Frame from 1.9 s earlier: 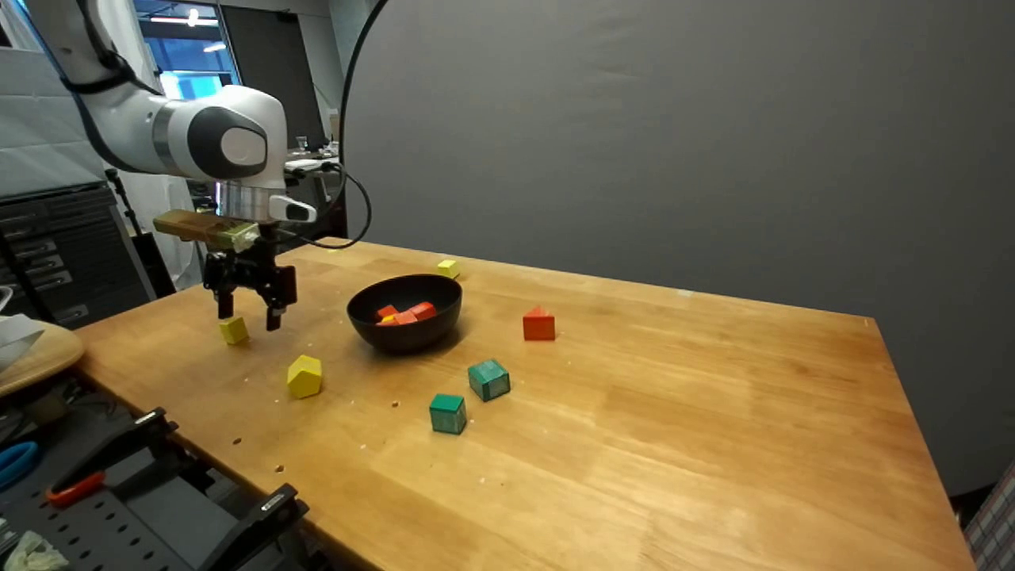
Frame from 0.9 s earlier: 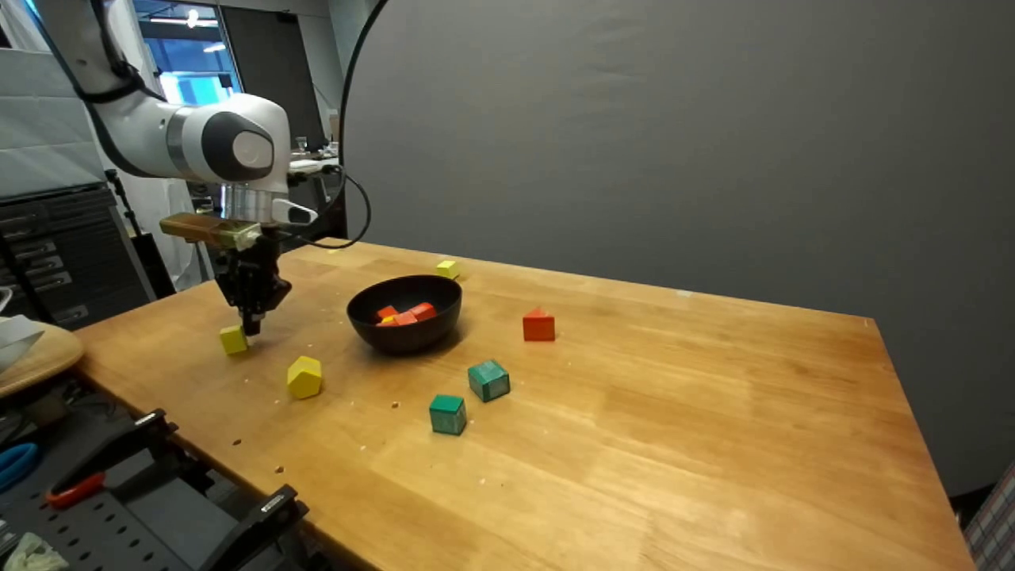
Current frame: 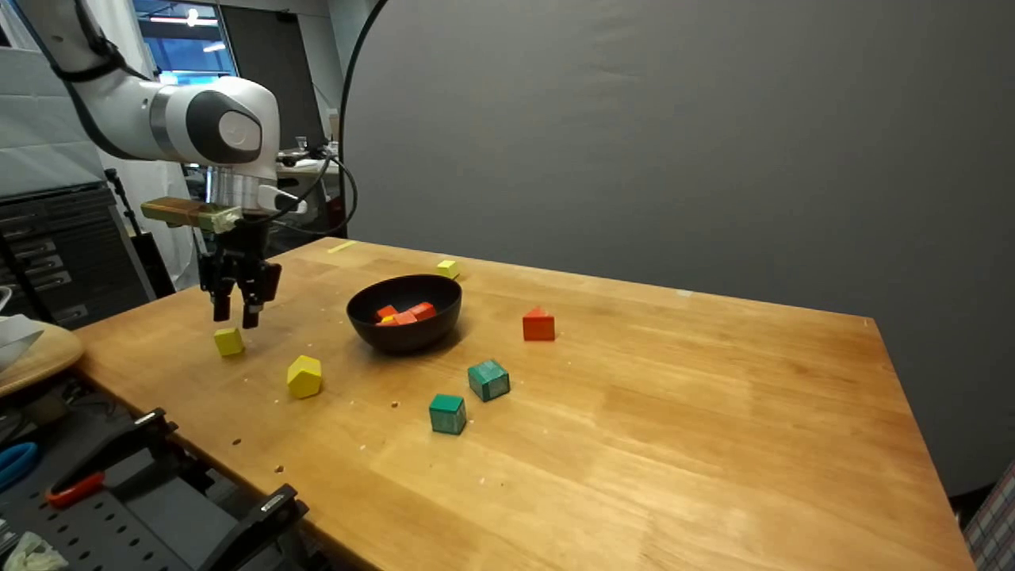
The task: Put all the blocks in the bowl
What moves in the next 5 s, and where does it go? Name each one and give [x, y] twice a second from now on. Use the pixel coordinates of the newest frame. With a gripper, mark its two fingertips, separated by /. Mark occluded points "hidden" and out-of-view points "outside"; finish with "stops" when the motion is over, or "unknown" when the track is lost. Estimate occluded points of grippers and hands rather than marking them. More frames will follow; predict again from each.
small yellow rectangular block: [228, 341] [228, 341] [230, 341] [233, 338] [235, 335] [234, 334] [226, 337] [222, 340] [244, 326] [296, 294] [348, 261]
gripper: [250, 329]/[223, 323] [234, 361]/[194, 353] [217, 362]/[203, 359] [212, 359]/[208, 358] [241, 328]/[208, 328] [271, 321]/[220, 328] [260, 328]/[205, 336] [258, 338]/[201, 345] [246, 346]/[218, 350] [286, 314]/[263, 318] [363, 266]/[344, 268]

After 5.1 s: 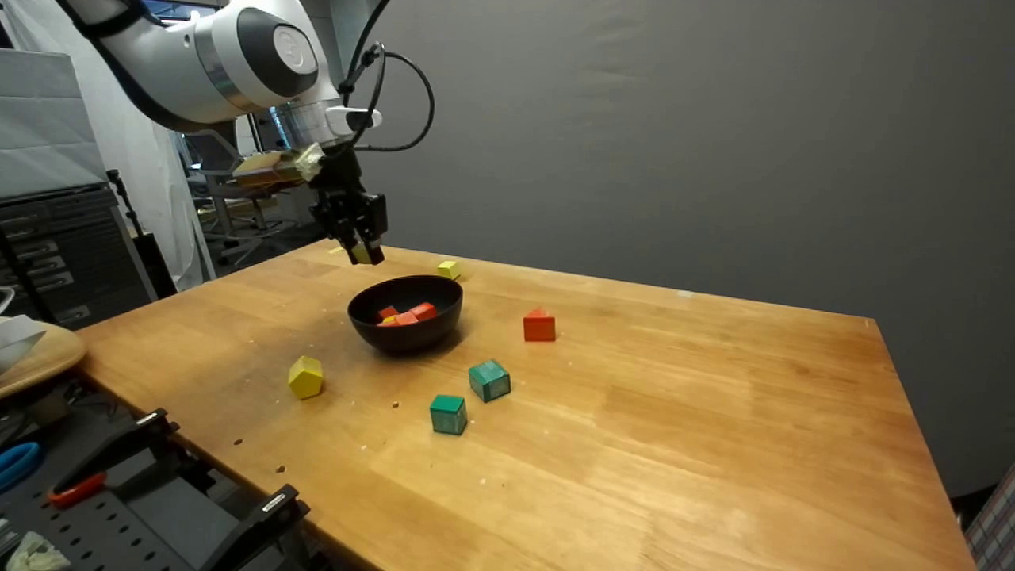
small yellow rectangular block: [362, 252] [391, 303] [408, 303] stops
yellow pentagonal block: [304, 376] [304, 376] [304, 376] [304, 376] [304, 376] [304, 376] [304, 376] [304, 375] [322, 365] [311, 293] [328, 256]
gripper: [376, 262]/[358, 263] [393, 285]/[371, 281] [313, 295]/[295, 279] [233, 335]/[247, 309] [239, 348]/[252, 322] [275, 365]/[276, 341] [283, 390]/[282, 363] [291, 397]/[290, 380] [308, 388]/[306, 375] [292, 305]/[287, 296] [324, 278]/[317, 270]

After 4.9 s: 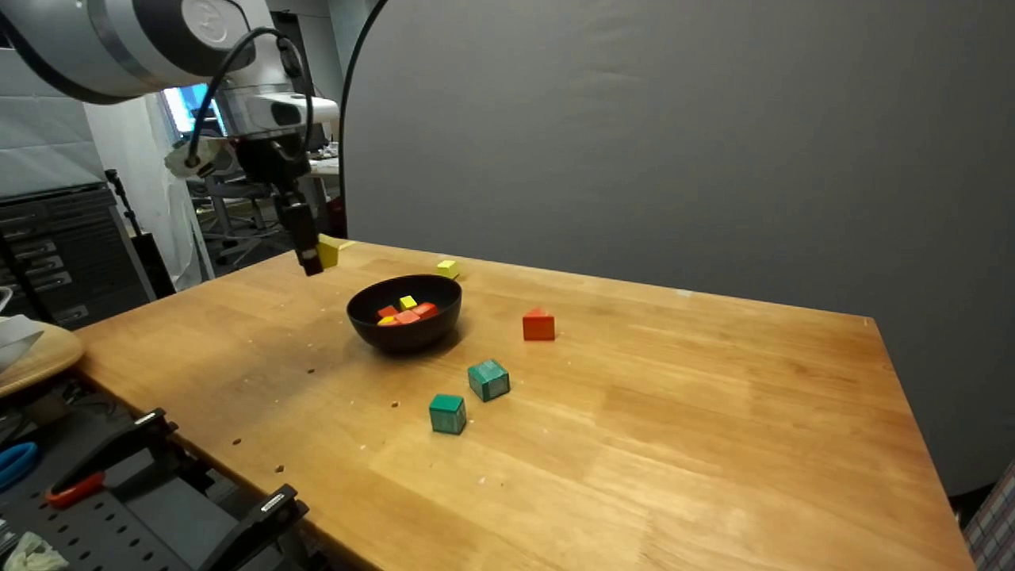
yellow pentagonal block: [323, 252] [361, 279] [393, 303] stops
pale yellow block: [447, 270] [447, 270] [447, 270] [447, 270] [447, 270] [447, 270] [447, 270] [445, 266] [432, 246] [419, 226] [415, 234]
gripper: [316, 274]/[310, 267] [366, 282]/[357, 271] [331, 203]/[306, 197] [337, 205]/[310, 198] [396, 212]/[362, 206] [408, 225]/[373, 221] [450, 243]/[414, 243] [458, 263]/[431, 264] [455, 263]/[442, 264] [428, 229]/[414, 230] [415, 216]/[403, 217]

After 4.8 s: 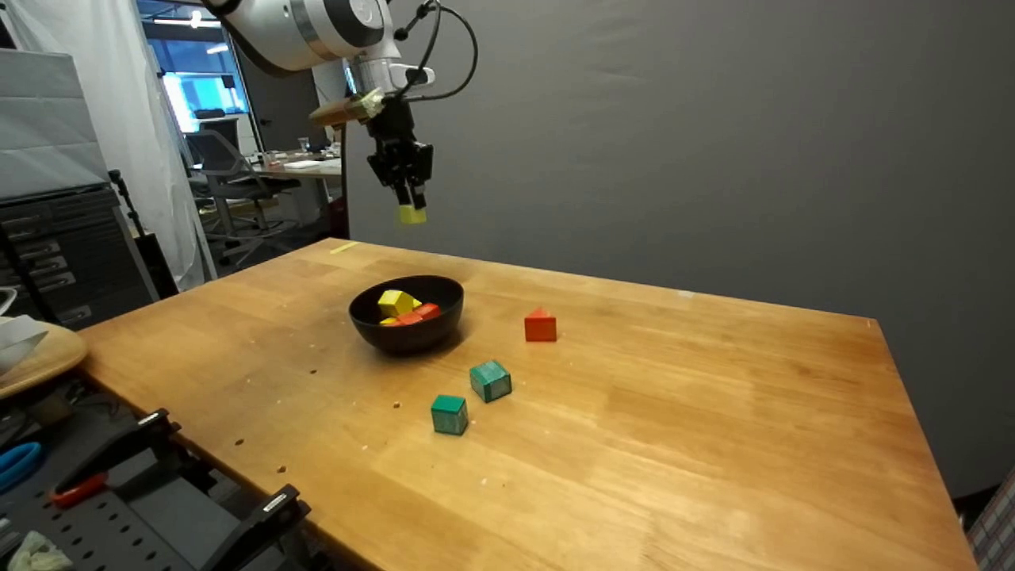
pale yellow block: [411, 214] [421, 265] [431, 316] stops
gripper: [419, 207]/[406, 209] [411, 253]/[401, 251] [418, 270]/[401, 261] [425, 235]/[404, 220] [437, 238]/[412, 226] [530, 271]/[500, 261] [531, 312]/[510, 292] [539, 327]/[523, 304] [534, 329]/[529, 319] [532, 266]/[532, 266] [527, 252]/[520, 245]

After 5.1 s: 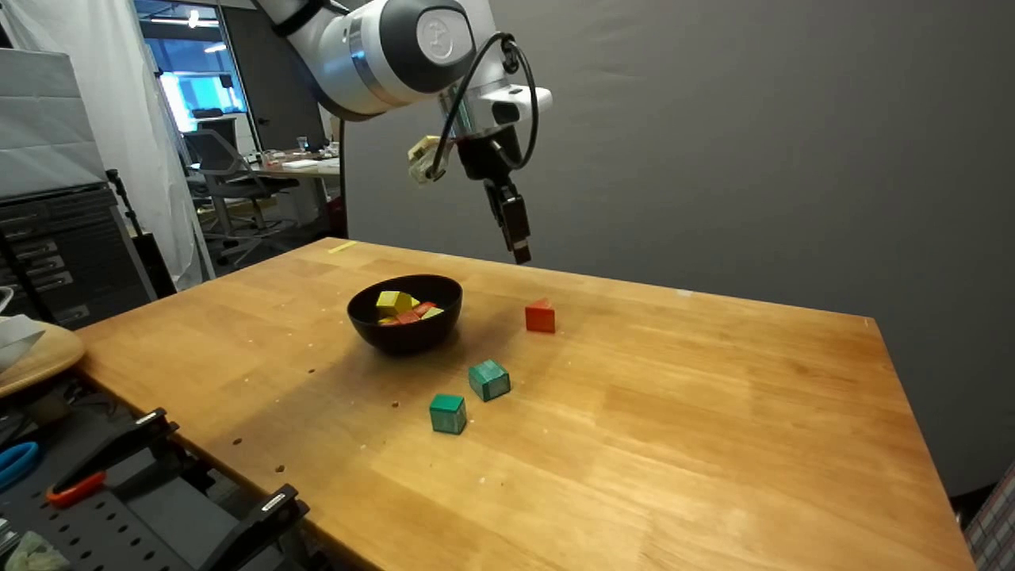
red triangular block: [539, 317] [539, 317] [538, 314] [534, 305] [515, 279] [445, 241] [388, 275] [396, 319] stops
gripper: [524, 262]/[515, 250] [538, 295]/[528, 271] [547, 317]/[539, 293] [545, 332]/[541, 319] [523, 289]/[516, 279] [428, 242]/[418, 234] [387, 287]/[380, 274] [415, 279]/[407, 258] [455, 286]/[444, 261] [452, 267]/[420, 269] [460, 261]/[417, 266]

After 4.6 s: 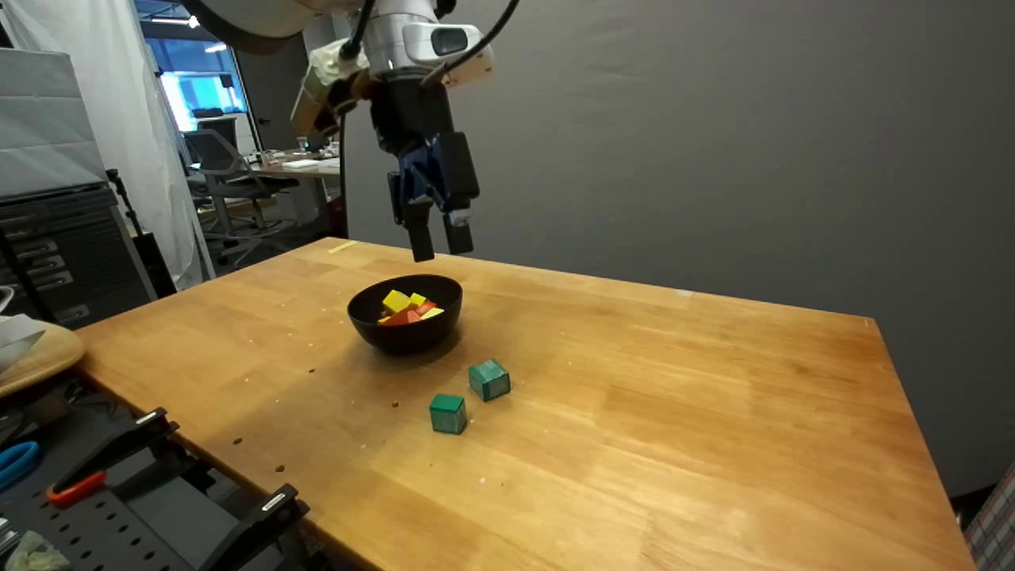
worn teal block: [489, 379] [489, 379] [489, 379] [489, 379] [489, 379] [489, 379] [489, 379] [487, 379] [463, 380] [435, 381] [430, 382]
gripper: [464, 252]/[427, 262] [460, 271]/[415, 269] [447, 307]/[409, 280] [460, 341]/[440, 317] [482, 343]/[458, 325] [476, 323]/[458, 295] [482, 346]/[460, 319] [519, 384]/[489, 359] [495, 385]/[483, 371] [450, 362]/[449, 359] [422, 351]/[427, 321]

